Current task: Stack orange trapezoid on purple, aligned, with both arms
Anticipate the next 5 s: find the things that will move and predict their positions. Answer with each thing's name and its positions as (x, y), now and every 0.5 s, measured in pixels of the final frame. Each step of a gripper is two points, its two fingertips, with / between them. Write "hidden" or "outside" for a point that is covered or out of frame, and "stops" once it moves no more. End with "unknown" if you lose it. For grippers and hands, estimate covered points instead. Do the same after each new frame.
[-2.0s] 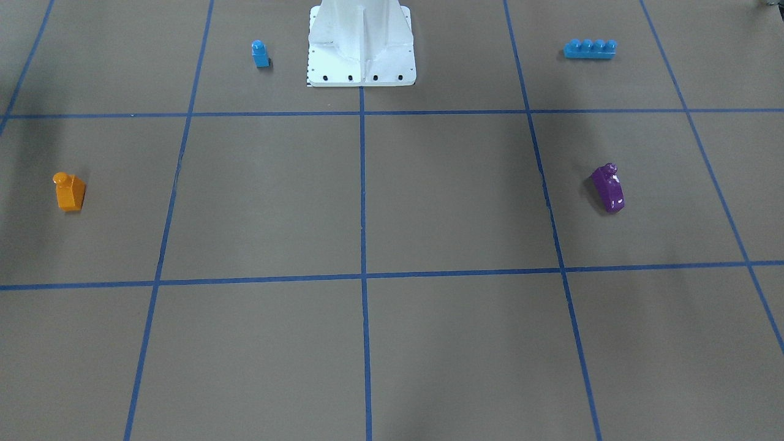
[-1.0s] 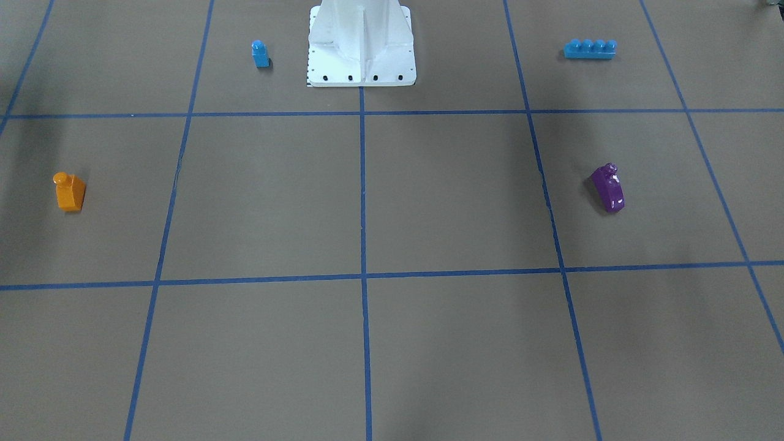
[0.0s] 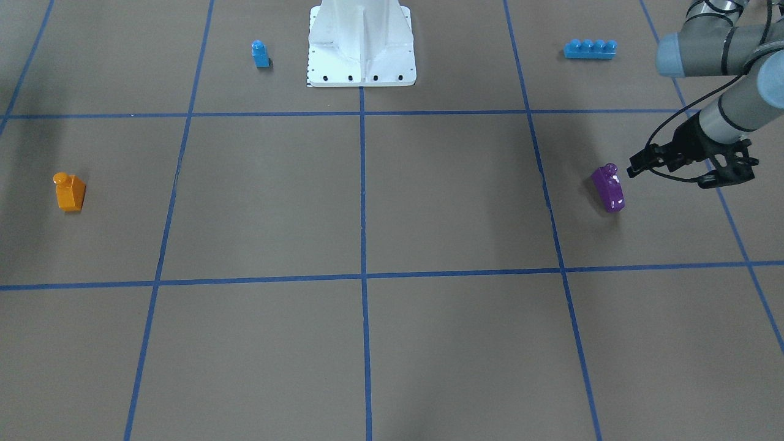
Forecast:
purple trapezoid block: (608, 187) (607, 189) (607, 190) (567, 192) (499, 193) (437, 194) (374, 196) (358, 197) stops
robot's left gripper: (670, 169)/(632, 174) (630, 171)/(594, 177) (622, 176)/(595, 182) (589, 187)/(575, 189) (459, 156)/(443, 158) (371, 164)/(355, 164) (364, 182)/(349, 182) (368, 187)/(353, 187) (369, 187)/(354, 188) (370, 188)/(354, 188) (385, 190)/(343, 191)

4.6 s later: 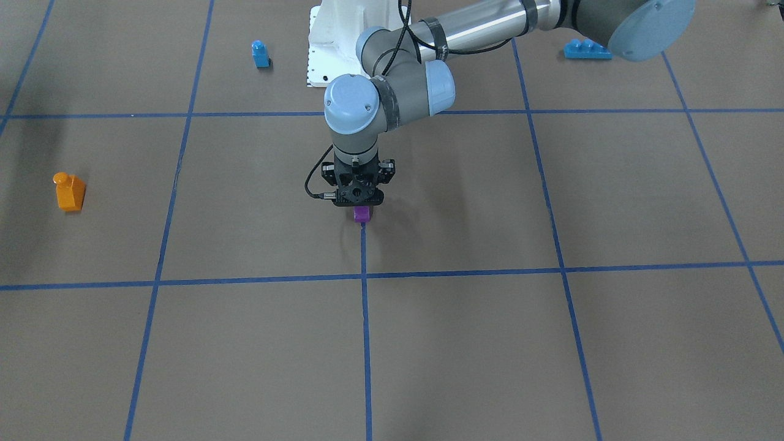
orange trapezoid block: (69, 191) (69, 191) (69, 191) (69, 191) (69, 191) (70, 191) (74, 191) (95, 190) (190, 186) (286, 182) (348, 180)
robot's left gripper: (372, 188)/(353, 188) (385, 191)/(342, 193) (387, 185)/(342, 187) (388, 186)/(343, 188) (388, 186)/(343, 188) (388, 185)/(343, 188) (389, 185)/(344, 188) (400, 183)/(355, 186) (470, 174)/(426, 174) (535, 174)/(491, 172) (575, 176)/(530, 174)
robot's right gripper: outside outside (43, 176)/outside (88, 193)/(44, 197) (89, 194)/(45, 197) (94, 190)/(52, 193) (87, 191)/(69, 193) (99, 192)/(83, 194) (185, 195)/(169, 198) (306, 180)/(290, 183) (362, 182)/(346, 185)

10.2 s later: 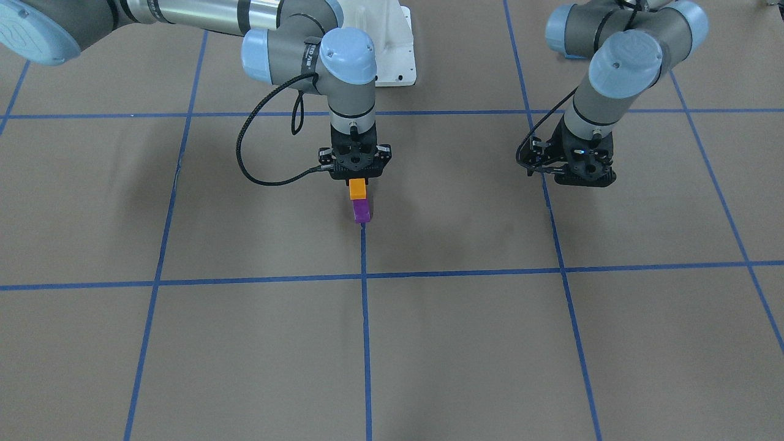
robot's left gripper: (578, 176)/(533, 172) (577, 175)/(533, 172) (575, 173)/(531, 171) (575, 172)/(530, 170) (575, 172)/(530, 170) (579, 169)/(534, 166) (650, 167)/(602, 160) outside/(743, 142) outside outside outside
robot's right gripper: (365, 185)/(350, 186) (364, 187)/(349, 188) (367, 188)/(351, 189) (368, 190)/(351, 191) (381, 185)/(340, 188) (339, 170)/(294, 173) (198, 180)/(147, 185) (9, 177)/outside outside outside outside

